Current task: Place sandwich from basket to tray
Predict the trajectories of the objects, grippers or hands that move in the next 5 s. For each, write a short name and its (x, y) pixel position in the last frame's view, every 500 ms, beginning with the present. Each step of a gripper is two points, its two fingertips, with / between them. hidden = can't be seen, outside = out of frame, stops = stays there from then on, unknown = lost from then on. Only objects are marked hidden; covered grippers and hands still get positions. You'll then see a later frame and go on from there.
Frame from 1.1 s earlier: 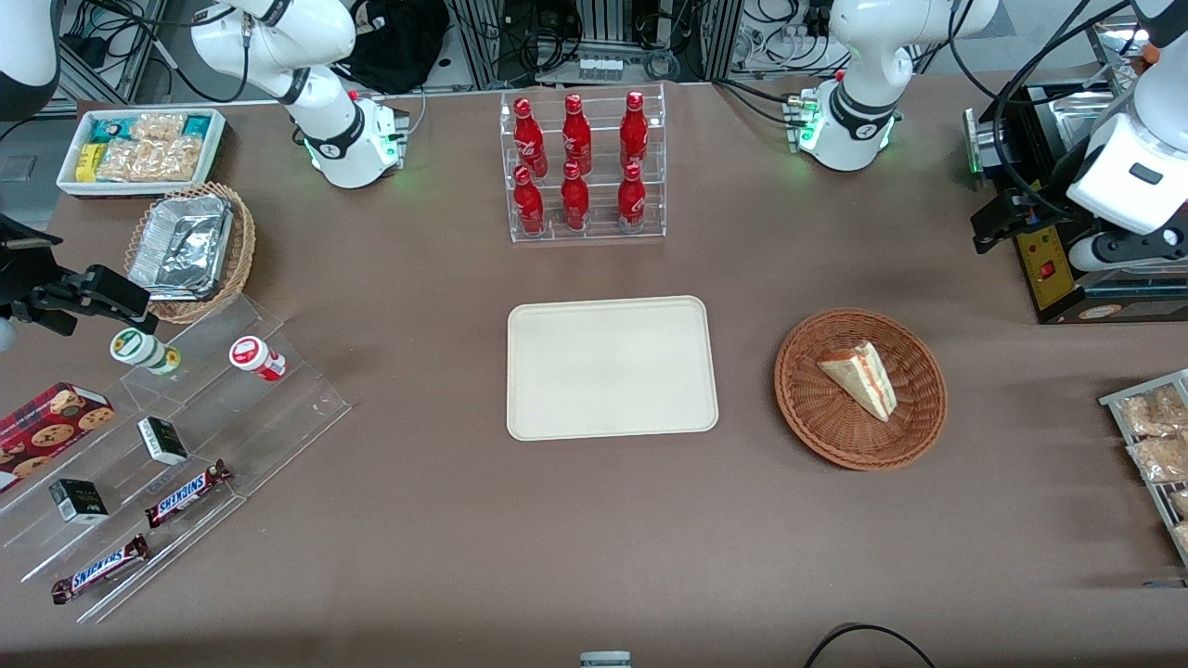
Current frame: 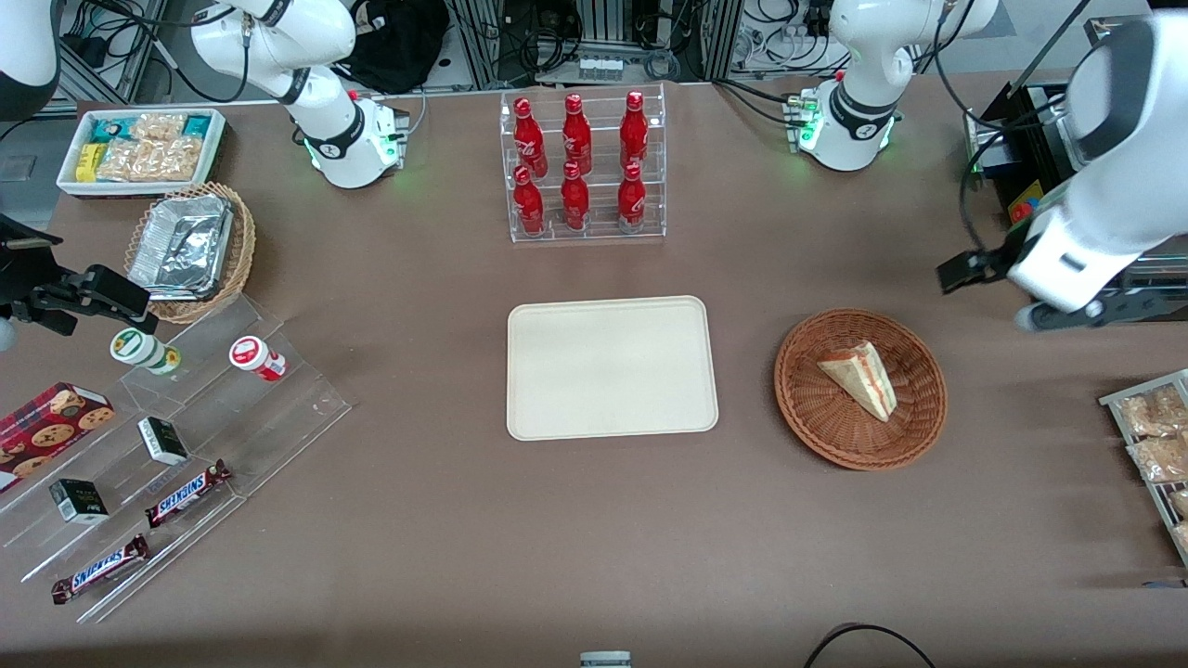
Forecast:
wedge sandwich: (859, 379) (859, 379) (859, 379) (859, 379) (860, 379) (868, 379) (842, 375) (727, 371) (649, 366) (617, 363) (615, 361)
gripper: (949, 288)/(1019, 278) (883, 339)/(938, 320) (856, 353)/(900, 326) (843, 375)/(881, 345) (843, 376)/(879, 347) (863, 369)/(873, 361) (853, 349)/(865, 342) (713, 326)/(722, 323) (619, 326)/(626, 325) (613, 332)/(620, 332) (602, 337)/(626, 335)

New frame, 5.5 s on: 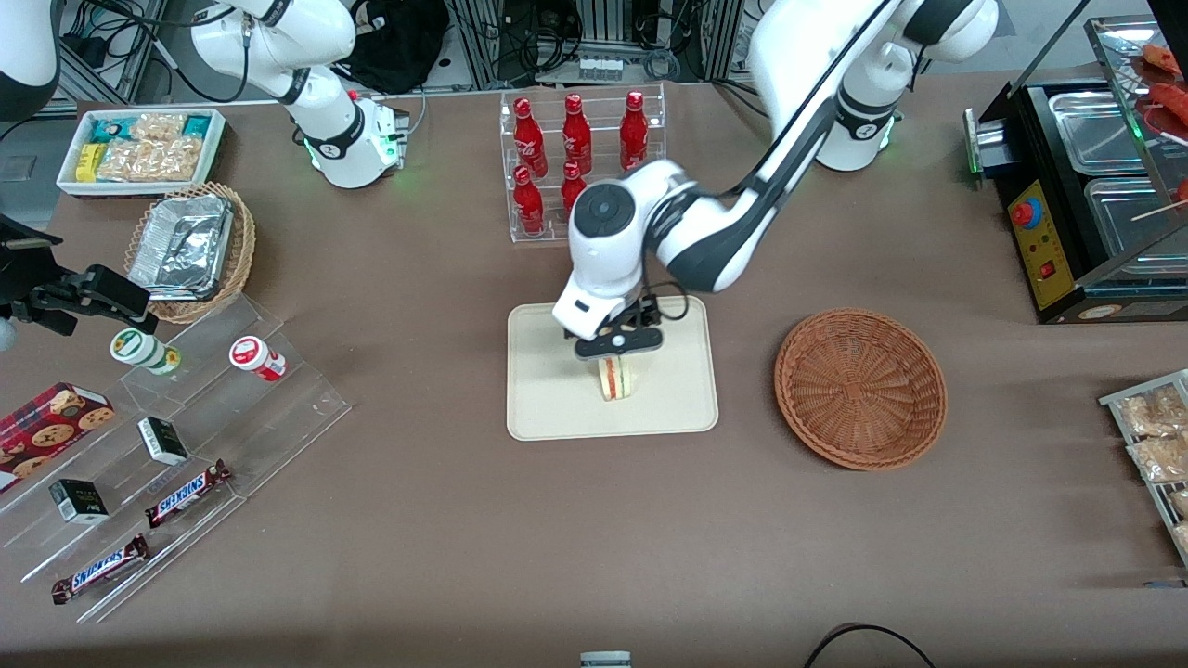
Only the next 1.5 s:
gripper: (591, 341)/(643, 332) (725, 326)/(784, 296) (872, 283)/(940, 255) (961, 236)/(1037, 217)

